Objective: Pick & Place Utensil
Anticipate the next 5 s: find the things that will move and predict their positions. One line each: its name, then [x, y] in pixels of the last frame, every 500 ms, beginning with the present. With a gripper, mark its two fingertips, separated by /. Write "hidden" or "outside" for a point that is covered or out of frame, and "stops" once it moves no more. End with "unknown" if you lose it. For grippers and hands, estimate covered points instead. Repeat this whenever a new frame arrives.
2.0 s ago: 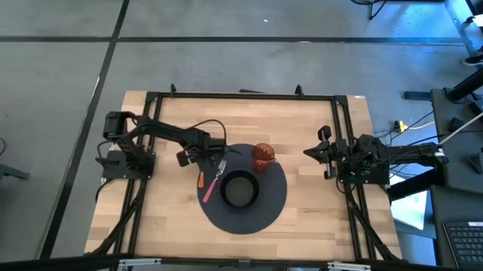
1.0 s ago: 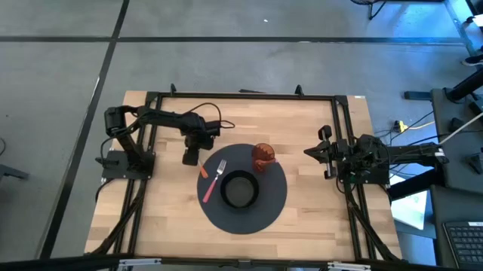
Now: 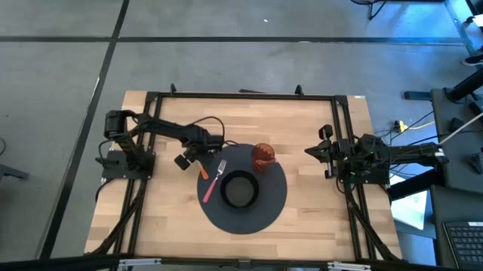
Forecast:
orange-handled spoon: [198, 161] [201, 161] [204, 159] [211, 155] [223, 159] [237, 166] [244, 184] [248, 193] stops
robot's left gripper: [198, 154]/[194, 157] [195, 158]/[194, 158] [196, 157]/[196, 157] [203, 151]/[203, 151] [223, 161]/[223, 161] [240, 166]/[240, 166] [244, 184]/[244, 184] [246, 192]/[246, 192] [244, 193]/[244, 193] [246, 191]/[244, 195] [234, 182]/[229, 189]

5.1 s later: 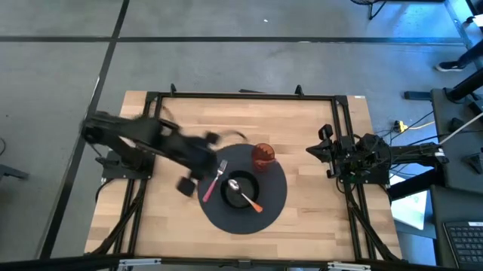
robot's left gripper: [219, 167]/[216, 174] [164, 128]/[164, 128] [186, 145]/[186, 145] [183, 145]/[183, 145] [189, 153]/[189, 153] [198, 169]/[198, 169] [207, 181]/[207, 181] [214, 191]/[214, 191] [214, 188]/[214, 188] [216, 183]/[216, 183] [221, 183]/[221, 184]
robot's right gripper: [306, 150]/[306, 149] [305, 150]/[305, 150] [304, 151]/[304, 151] [303, 152]/[303, 152] [308, 147]/[308, 146] [306, 147]/[306, 147] [311, 130]/[311, 130] stops

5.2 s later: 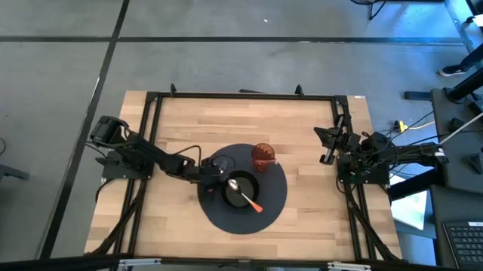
pink-handled fork: [214, 181] [211, 177] [207, 171] [202, 164] [202, 163] [202, 163] [202, 163] [203, 163] [203, 162] [205, 159] [207, 157]
robot's left gripper: [220, 184]/[220, 184] [215, 176]/[215, 176] [210, 169]/[210, 169] [204, 160]/[204, 160] [197, 155]/[198, 158] [196, 156]/[198, 163] [190, 159]/[192, 168] [193, 160]/[194, 169] [196, 160]/[196, 164] [195, 159]/[195, 160] [199, 156]/[199, 156]

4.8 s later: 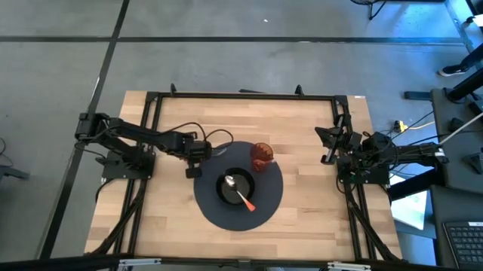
pink-handled fork: [207, 156] [208, 159] [209, 159] [209, 160] [208, 160] [211, 153] [220, 139] [224, 152] [225, 163] [217, 161] [208, 156]
robot's left gripper: [199, 157]/[199, 157] [200, 157]/[201, 158] [202, 155]/[202, 160] [200, 158]/[200, 162] [198, 158]/[198, 159] [202, 150]/[202, 151] [209, 133]/[209, 134] [218, 145]/[217, 145] [221, 159]/[220, 159] [212, 152]/[212, 152] [199, 149]/[199, 149]

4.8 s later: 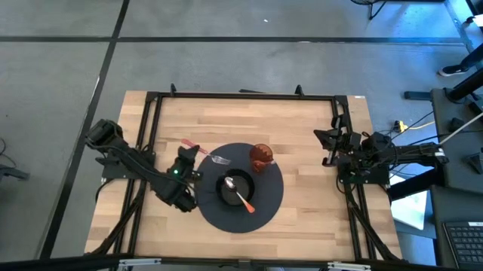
pink-handled fork: [206, 152] [210, 161] [213, 169] [215, 172] [218, 170] [221, 168] [224, 170] [226, 171] [224, 179] [224, 182] [225, 183]
robot's left gripper: [199, 146]/[199, 147] [205, 153]/[205, 153] [205, 162]/[205, 162] [209, 164]/[209, 164] [214, 164]/[213, 163] [218, 162]/[217, 162] [220, 162]/[219, 162] [222, 164]/[222, 164] [221, 172]/[220, 172] [220, 175]/[220, 175] [220, 179]/[220, 178]

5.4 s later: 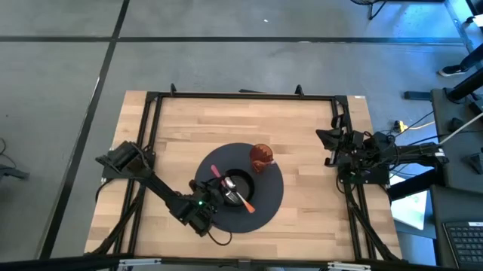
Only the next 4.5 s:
robot's left gripper: [221, 177]/[221, 177] [223, 178]/[221, 177] [223, 177]/[220, 176] [222, 182]/[218, 181] [221, 183]/[218, 183] [220, 185]/[216, 184] [218, 185]/[215, 185] [214, 178]/[214, 182] [203, 164]/[203, 166] [177, 137]/[177, 137]
robot's right gripper: [316, 131]/[316, 131] [316, 132]/[316, 131] [316, 132]/[316, 132] [316, 132]/[316, 132] [316, 133]/[316, 132] [316, 133]/[316, 132] [316, 133]/[316, 132] [314, 134]/[314, 134] [310, 138]/[310, 138] [316, 142]/[316, 141]

